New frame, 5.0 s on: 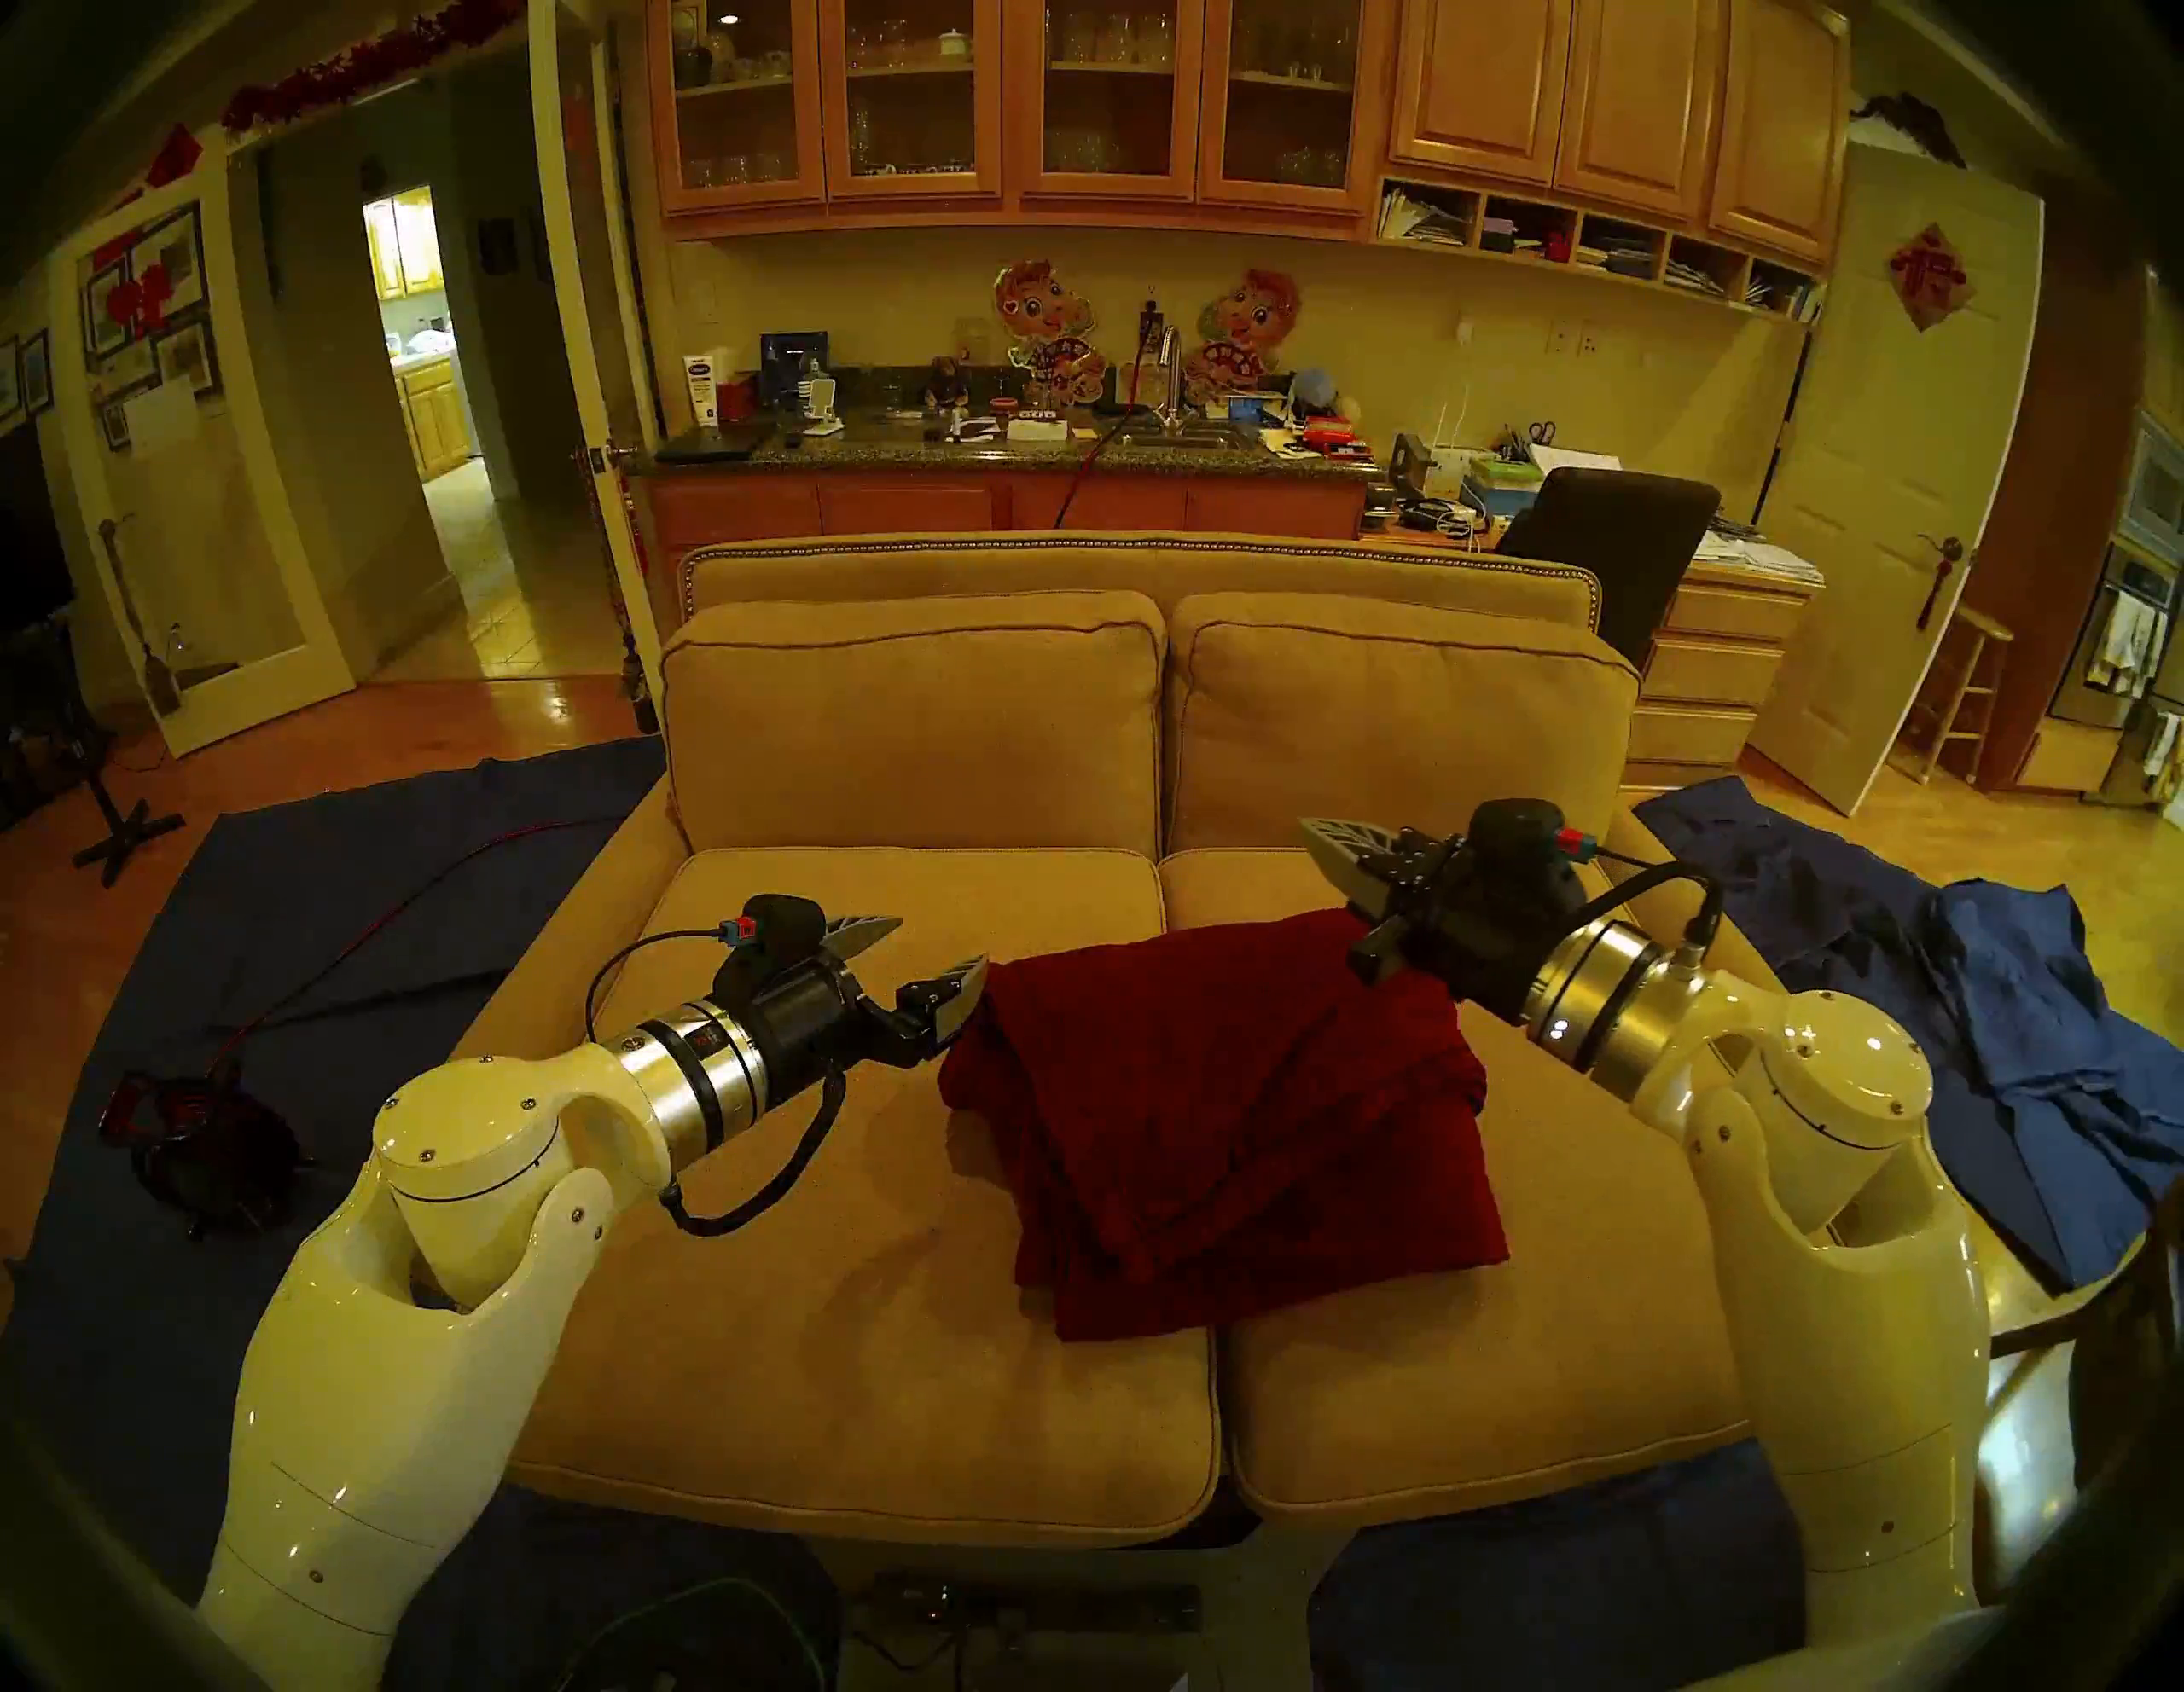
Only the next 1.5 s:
robot's right gripper: (1360, 854)/(1358, 855) (1516, 821)/(1514, 822) (1552, 837)/(1550, 838) (1587, 821)/(1528, 841)

